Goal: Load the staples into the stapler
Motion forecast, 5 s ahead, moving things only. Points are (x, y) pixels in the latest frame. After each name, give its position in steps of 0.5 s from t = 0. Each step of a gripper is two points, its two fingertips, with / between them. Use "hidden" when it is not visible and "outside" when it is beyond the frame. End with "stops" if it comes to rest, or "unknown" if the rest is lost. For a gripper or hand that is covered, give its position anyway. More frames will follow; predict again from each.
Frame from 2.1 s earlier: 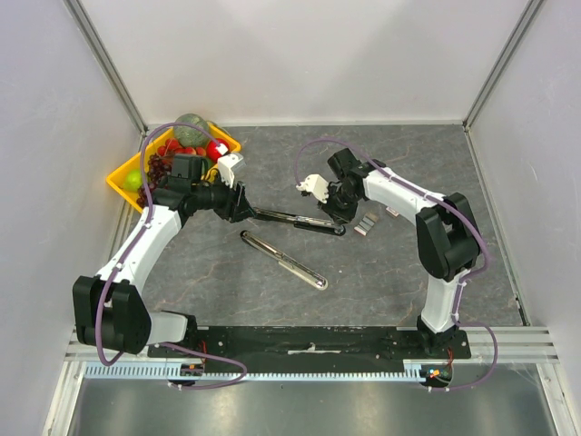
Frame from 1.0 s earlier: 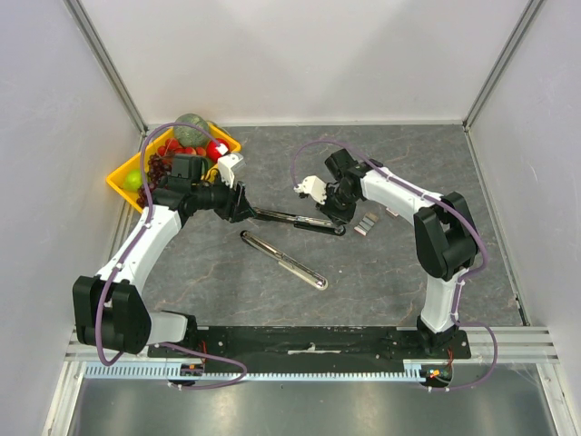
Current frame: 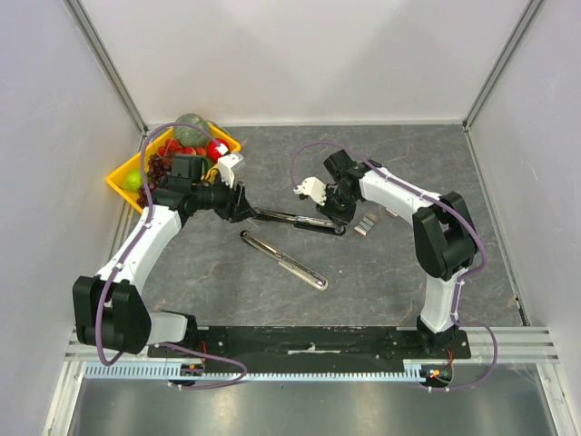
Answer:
robot's right gripper: (337, 225)/(338, 223) (336, 223)/(337, 221) (337, 225)/(338, 222) (338, 226)/(339, 222) (337, 225)/(338, 221) (335, 225)/(336, 221) (335, 223)/(335, 220) (334, 221)/(335, 220) (329, 219)/(329, 214) stops

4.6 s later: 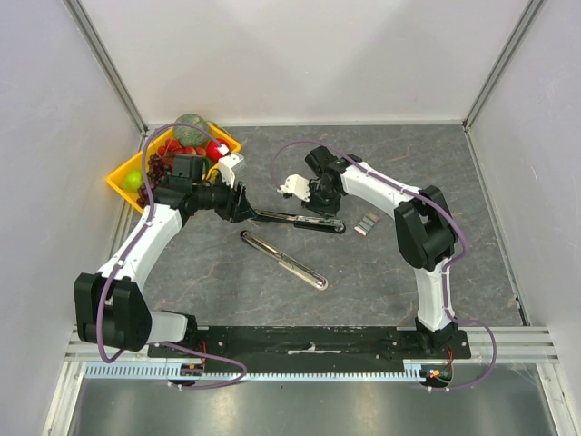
robot's right gripper: (325, 217)/(326, 213) (331, 218)/(331, 213) (334, 221)/(334, 215) (337, 226)/(337, 220) (334, 223)/(334, 218) (323, 221)/(324, 216) (316, 221)/(317, 215) (314, 222)/(315, 215) (306, 212)/(307, 206) (310, 218)/(311, 212) (309, 218)/(310, 211)

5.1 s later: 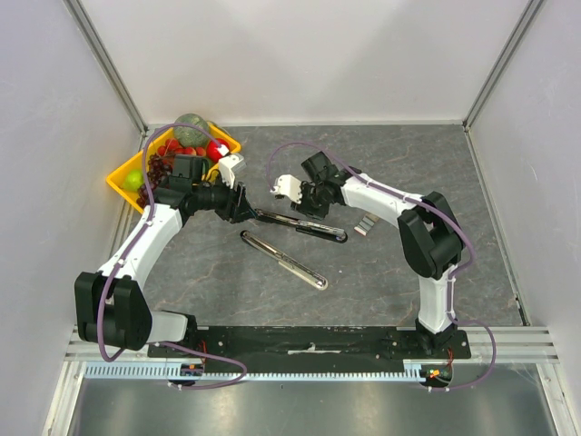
robot's right gripper: (309, 217)/(310, 211) (310, 223)/(311, 217) (315, 223)/(316, 217) (330, 231)/(331, 225) (337, 233)/(338, 227) (344, 223)/(341, 212) (342, 229)/(333, 220) (338, 238)/(328, 231) (339, 235)/(330, 230) stops

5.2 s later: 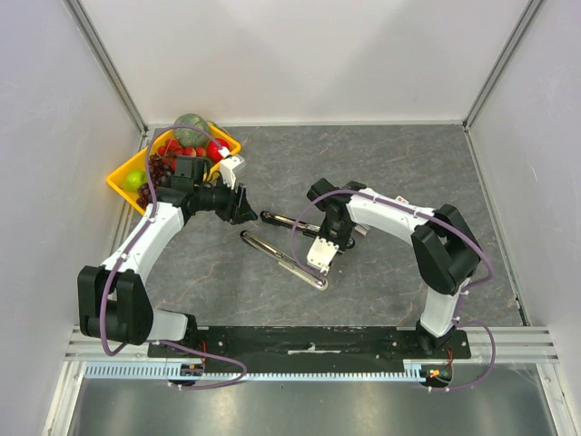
black stapler: (307, 229) (307, 229) (306, 228) (305, 231) (303, 236) (302, 240) stops
robot's left gripper: (248, 210)/(257, 216) (248, 210)/(257, 216) (249, 210)/(257, 216) (249, 210)/(257, 217) (249, 210)/(257, 216) (250, 211)/(257, 218) (267, 224)/(272, 231) (275, 226)/(280, 234) (280, 229)/(285, 237) stops
robot's right gripper: (340, 236)/(331, 231) (336, 236)/(328, 232) (328, 230)/(322, 225) (341, 214)/(340, 207) (342, 237)/(341, 231) (330, 261)/(328, 254) (334, 257)/(330, 250) (328, 261)/(323, 254) (323, 259)/(317, 252) (319, 258)/(314, 251) (317, 256)/(315, 253)

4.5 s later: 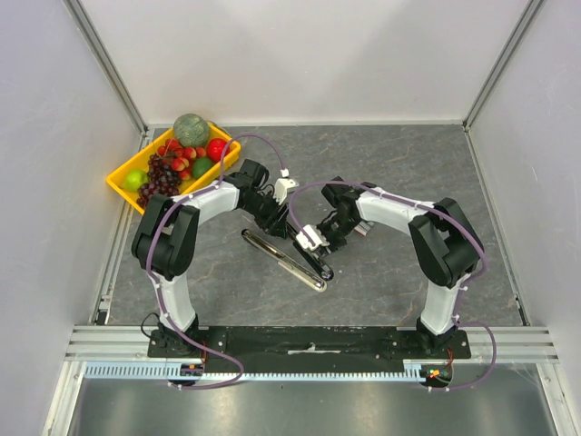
robot's left gripper: (281, 229)/(287, 237) (281, 229)/(287, 237) (279, 228)/(285, 236) (262, 211)/(269, 218) (257, 215)/(265, 222) stops

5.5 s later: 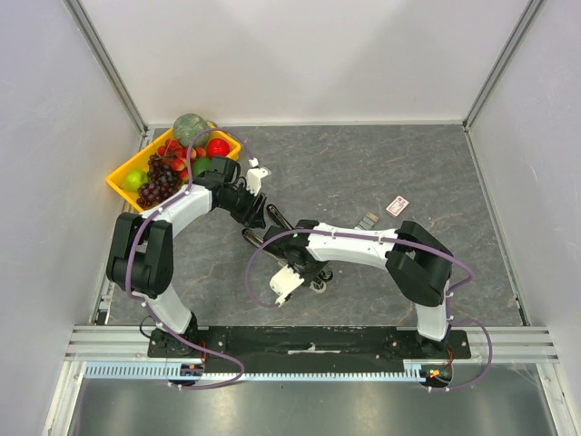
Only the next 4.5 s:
robot's left gripper: (257, 219)/(265, 225) (257, 219)/(265, 225) (257, 219)/(265, 225) (257, 219)/(265, 225) (257, 219)/(265, 226) (257, 219)/(265, 226) (257, 219)/(265, 226) (257, 219)/(265, 226) (260, 218)/(267, 225) (290, 207)/(290, 216)
robot's right gripper: (324, 261)/(319, 256) (326, 257)/(320, 253) (321, 256)/(315, 251) (320, 263)/(313, 257) (318, 264)/(311, 257) (320, 266)/(312, 259) (319, 265)/(313, 258) (319, 263)/(315, 260) (321, 251)/(319, 247) (328, 225)/(326, 220)

